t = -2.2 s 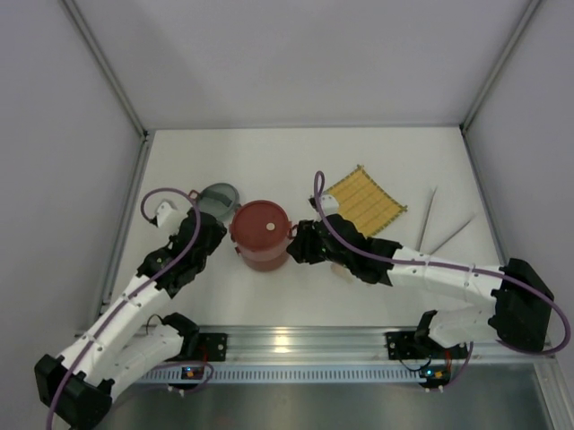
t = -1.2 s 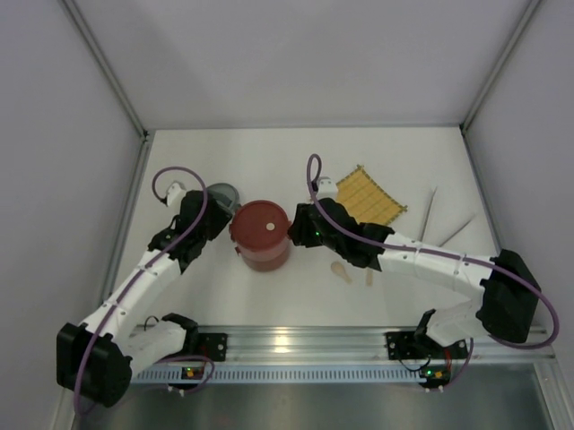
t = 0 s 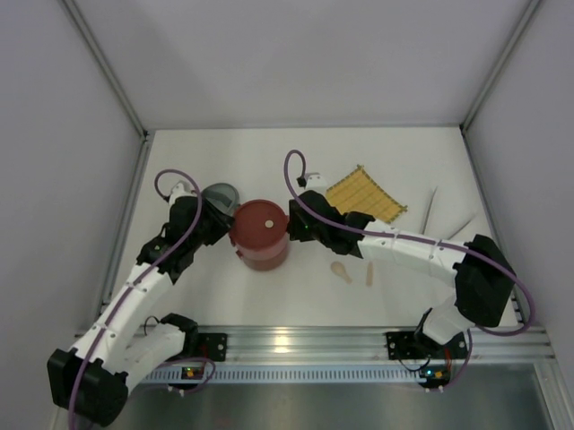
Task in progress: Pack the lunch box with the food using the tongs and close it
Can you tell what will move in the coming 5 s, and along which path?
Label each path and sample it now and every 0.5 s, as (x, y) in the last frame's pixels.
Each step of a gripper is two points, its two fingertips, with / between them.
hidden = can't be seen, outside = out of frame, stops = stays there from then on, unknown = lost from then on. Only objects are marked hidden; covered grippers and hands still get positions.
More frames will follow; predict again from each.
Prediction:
robot's left gripper: (226, 225)/(233, 219) (221, 232)/(232, 222) (212, 229)/(224, 218) (208, 235)/(219, 224) (218, 232)/(228, 223) (227, 228)/(236, 221) (228, 230)/(237, 224) (230, 229)/(239, 223) (234, 227)/(242, 221) (237, 224)/(245, 219) (239, 224)/(247, 219)
robot's right gripper: (289, 227)/(300, 226) (289, 227)/(300, 225) (289, 227)/(299, 225) (289, 227)/(299, 225) (288, 220)/(299, 218) (287, 216)/(298, 215) (288, 216)/(299, 215) (293, 209)/(302, 208) (293, 212)/(296, 211) (298, 214)/(299, 214) (305, 219)/(306, 219)

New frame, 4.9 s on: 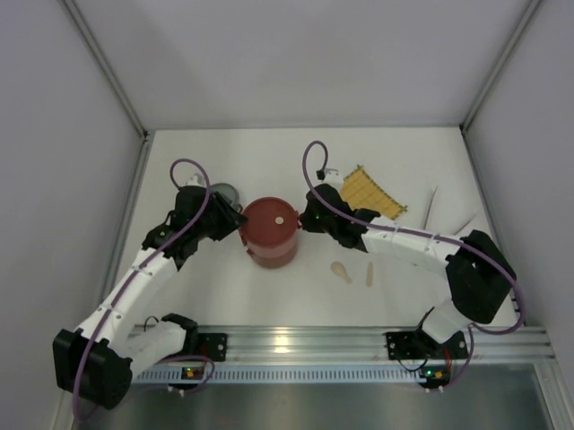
red lidded upper lunch box tier: (270, 228) (274, 227) (277, 226) (280, 225) (281, 225) stops
red lower lunch box tier: (272, 245) (275, 245) (279, 244) (281, 243) (282, 243) (282, 242) stops
robot's left gripper: (239, 225)/(246, 219) (241, 222)/(251, 214) (230, 209)/(246, 196) (219, 223)/(224, 217) (236, 256)/(236, 256) (251, 256)/(251, 256) (255, 246)/(255, 246) (256, 243)/(256, 243) (256, 244)/(256, 244) (254, 235)/(254, 235) (254, 230)/(254, 230)
robot's right gripper: (303, 218)/(304, 218) (310, 224)/(311, 224) (314, 226)/(315, 226) stops

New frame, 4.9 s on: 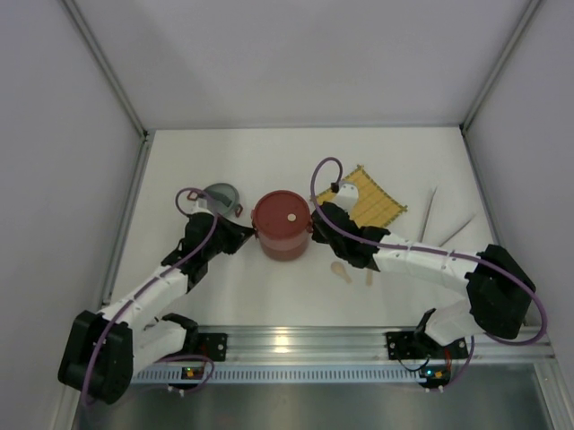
robot's left gripper: (253, 230)/(253, 230) (252, 228)/(252, 228) (256, 241)/(256, 240) (260, 248)/(260, 248) (262, 245)/(262, 245) (258, 235)/(259, 235) (258, 231)/(258, 231) (257, 227)/(257, 227) (245, 224)/(250, 219) (255, 233)/(260, 228) (252, 229)/(256, 225)

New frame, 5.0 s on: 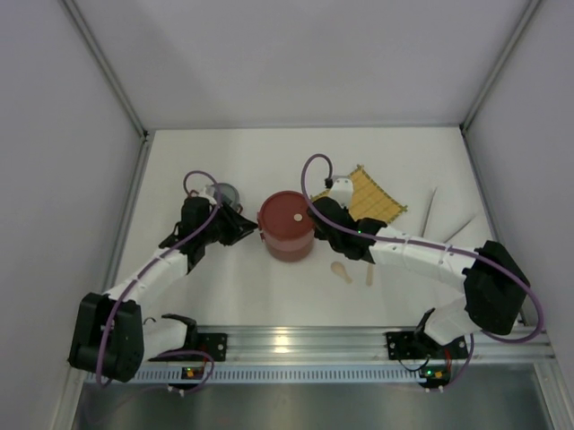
robot's left gripper: (252, 229)/(257, 225) (241, 224)/(248, 218) (239, 224)/(245, 218) (240, 238)/(246, 233) (241, 239)/(247, 233) (243, 240)/(249, 235) (247, 243)/(253, 238) (248, 243)/(254, 238) (240, 236)/(247, 230) (253, 220)/(260, 215) (257, 217)/(265, 212)
robot's right gripper: (322, 222)/(323, 222) (327, 227)/(334, 227) (331, 214)/(340, 214) (323, 210)/(331, 209) (312, 213)/(324, 213) (313, 214)/(318, 215) (309, 215)/(318, 215) (310, 216)/(319, 217) stops

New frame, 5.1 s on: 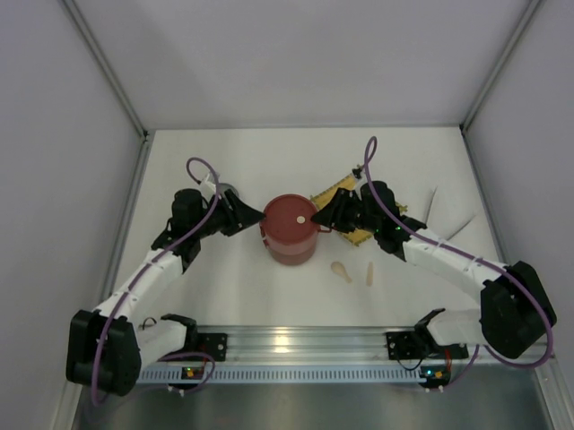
red lidded upper lunch box tier: (291, 224) (292, 224) (293, 225) (294, 225) (295, 225) (297, 219) (299, 212) (297, 216) (295, 220) stops
robot's left gripper: (256, 220)/(265, 215) (259, 223)/(267, 218) (262, 226)/(269, 221) (268, 233)/(274, 227) (269, 234)/(274, 228) (269, 227)/(273, 222) (271, 207)/(275, 203) (268, 209)/(272, 205) (268, 224)/(272, 221) (272, 233)/(274, 231) (271, 234)/(274, 232)
robot's right gripper: (313, 218)/(319, 220) (313, 218)/(319, 220) (314, 216)/(320, 218) (316, 214)/(321, 216) (316, 213)/(321, 215) (318, 214)/(323, 215) (321, 216)/(326, 218) (322, 211)/(327, 213) (321, 209)/(324, 210) (321, 202)/(325, 203) (320, 207)/(325, 207)

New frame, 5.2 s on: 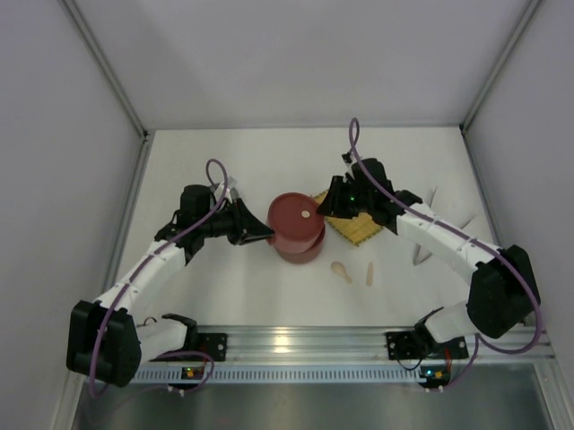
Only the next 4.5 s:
robot's left gripper: (271, 235)/(273, 232) (270, 236)/(273, 234) (271, 237)/(274, 235) (271, 238)/(273, 237) (272, 237)/(274, 235) (273, 236)/(274, 235) (275, 235)/(276, 234) (275, 238)/(277, 236) (269, 242)/(271, 240) (259, 249)/(263, 247)
robot's right gripper: (318, 210)/(324, 211) (316, 208)/(321, 209) (318, 208)/(319, 208) (320, 201)/(321, 201) (323, 199)/(324, 199) (335, 198)/(339, 199) (334, 213)/(337, 213) (328, 215)/(331, 216) stops

